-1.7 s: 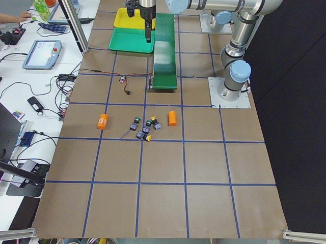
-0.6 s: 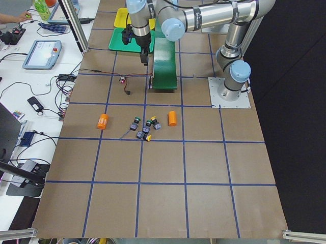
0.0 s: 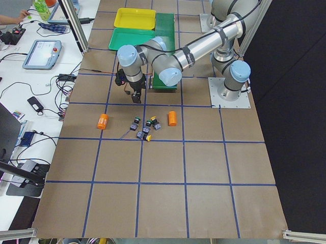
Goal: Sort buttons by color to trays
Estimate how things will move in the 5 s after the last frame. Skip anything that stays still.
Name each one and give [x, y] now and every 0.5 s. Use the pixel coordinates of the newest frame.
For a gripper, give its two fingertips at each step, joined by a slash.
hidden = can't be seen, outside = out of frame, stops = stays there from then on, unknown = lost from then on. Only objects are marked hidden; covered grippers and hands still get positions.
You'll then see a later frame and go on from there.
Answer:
green push button: [135, 124] [135, 124] [135, 124] [135, 124] [135, 124] [137, 124] [139, 124] [139, 124] [139, 125] [139, 125] [140, 120]
robot's left gripper: [140, 100]/[144, 86] [133, 118]/[141, 106] [132, 127]/[141, 116] [134, 131]/[141, 119] [134, 130]/[140, 117] [133, 129]/[139, 117] [134, 129]/[137, 116] [138, 130]/[137, 116] stops

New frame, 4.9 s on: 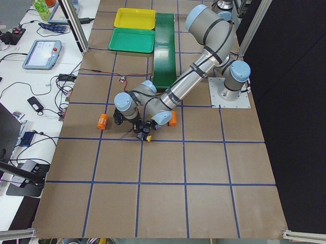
green push button: [139, 125] [145, 104] [150, 84] [155, 68] [159, 70] [163, 72] hidden hidden [164, 67] [164, 65] [164, 64]
robot's left gripper: [140, 129]/[139, 118] [137, 116]/[138, 105] [143, 86]/[146, 75] [155, 74]/[158, 65] [160, 80]/[162, 71] [162, 78]/[164, 67] [159, 85]/[159, 74] [166, 112]/[164, 99] [171, 122]/[169, 109] [175, 124]/[174, 111] [173, 123]/[172, 110]

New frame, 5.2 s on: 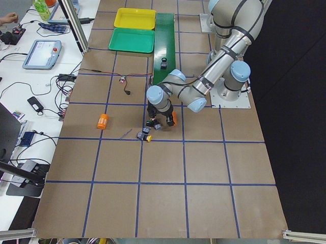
green push button: [164, 63] [164, 61] [164, 60] hidden hidden hidden hidden hidden hidden hidden [164, 48]
plain orange cylinder: [172, 118] [172, 118] [171, 117] [168, 97] [164, 77] [165, 71] [165, 69] [164, 68] [164, 67] [164, 65] [164, 64]
robot's left gripper: [173, 123]/[172, 110] [173, 124]/[171, 112] [170, 125]/[169, 113] [166, 110]/[165, 98] [161, 82]/[162, 71] [163, 75]/[165, 65] [164, 74]/[165, 64] [158, 82]/[157, 71] [156, 109]/[154, 97] [156, 124]/[152, 112] [157, 127]/[153, 114]
robot's right gripper: outside outside outside outside [163, 6]/outside [166, 15]/[166, 8] [164, 19]/[161, 11] [162, 21]/[158, 14] [162, 20]/[157, 14] [167, 21]/[159, 15] [171, 21]/[162, 18]

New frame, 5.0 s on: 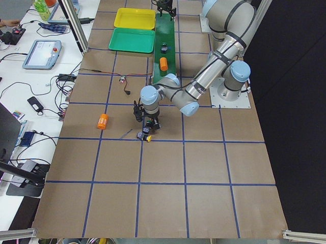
green push button: [164, 48] [164, 46] [164, 45] [164, 43] [164, 42] [164, 41] [164, 40] hidden hidden hidden hidden
plain orange cylinder: [164, 64] [164, 62] [164, 60] [164, 59] [164, 57] [164, 55] [164, 54] hidden hidden hidden [164, 48]
yellow push button: [156, 123] [156, 123] [156, 123] [156, 123] [156, 123] [155, 123] [155, 120] [158, 99] [161, 77] [162, 70] [162, 70]
robot's left gripper: [157, 127]/[153, 114] [157, 128]/[154, 116] [157, 128]/[153, 116] [157, 129]/[153, 116] [157, 129]/[153, 116] [158, 129]/[155, 117] [157, 127]/[155, 117] [154, 103]/[153, 92] [160, 77]/[161, 67] [163, 73]/[165, 64] [160, 72]/[162, 62]
robot's right gripper: [171, 21]/[162, 18] [173, 21]/[163, 19] [172, 21]/[161, 19] [172, 21]/[161, 20] [172, 22]/[161, 20] [173, 22]/[162, 20] [173, 23]/[162, 22] [173, 25]/[162, 24] [173, 25]/[162, 24] [173, 28]/[162, 27] [172, 30]/[161, 29]

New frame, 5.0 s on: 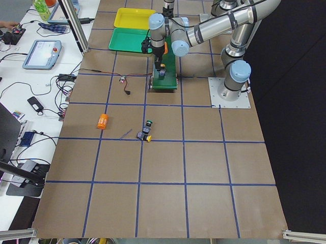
green push button: hidden [164, 32] hidden hidden hidden hidden hidden hidden hidden [140, 37] [140, 37]
plain orange cylinder: [164, 48] [164, 46] [164, 45] [164, 43] [164, 41] hidden hidden hidden hidden [164, 34] [164, 33]
yellow push button: [162, 70] [162, 68] [162, 67] [162, 65] [162, 63] [162, 61] [162, 60] [162, 58] [162, 56] [162, 55] [162, 53]
robot's left gripper: [160, 72]/[161, 62] [158, 59]/[158, 49] [158, 51]/[158, 41] [158, 50]/[158, 40] [158, 50]/[157, 40] [154, 62]/[152, 51] [146, 102]/[146, 89] [140, 133]/[144, 119] [144, 144]/[151, 132] stops
robot's right gripper: [172, 30]/[161, 29] [171, 31]/[160, 30] [169, 33]/[162, 32] [163, 30]/[158, 29] [148, 25]/[143, 24] [143, 24]/[137, 23] [148, 23]/[137, 23] [156, 19]/[145, 19] [168, 19]/[157, 19] [171, 22]/[161, 21] [171, 23]/[161, 22]

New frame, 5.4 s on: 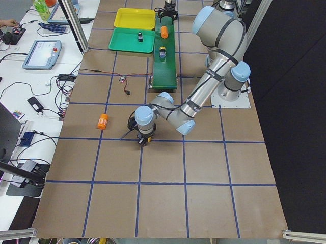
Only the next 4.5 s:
yellow push button: [162, 52] [162, 50] [162, 48] [162, 47] hidden hidden hidden [162, 41] stops
yellow push button: [144, 136] [146, 122] [149, 107] [152, 93] [159, 80] [165, 70] [165, 70] [166, 69] [166, 68] [167, 67]
robot's left gripper: [145, 144]/[151, 136] [145, 141]/[148, 137] [148, 124]/[151, 119] [155, 94]/[156, 90] [164, 74]/[165, 70] [168, 73]/[168, 70] [164, 73]/[164, 65] [151, 94]/[152, 83] [147, 123]/[150, 110] [146, 131]/[151, 118]
robot's right gripper: [171, 25]/[161, 24] [170, 28]/[159, 27] [170, 30]/[159, 30] [170, 31]/[160, 31] [170, 31]/[160, 31] [170, 31]/[160, 31] [170, 31]/[160, 31] [170, 31]/[160, 31] [168, 32]/[158, 31] [169, 35]/[158, 34]

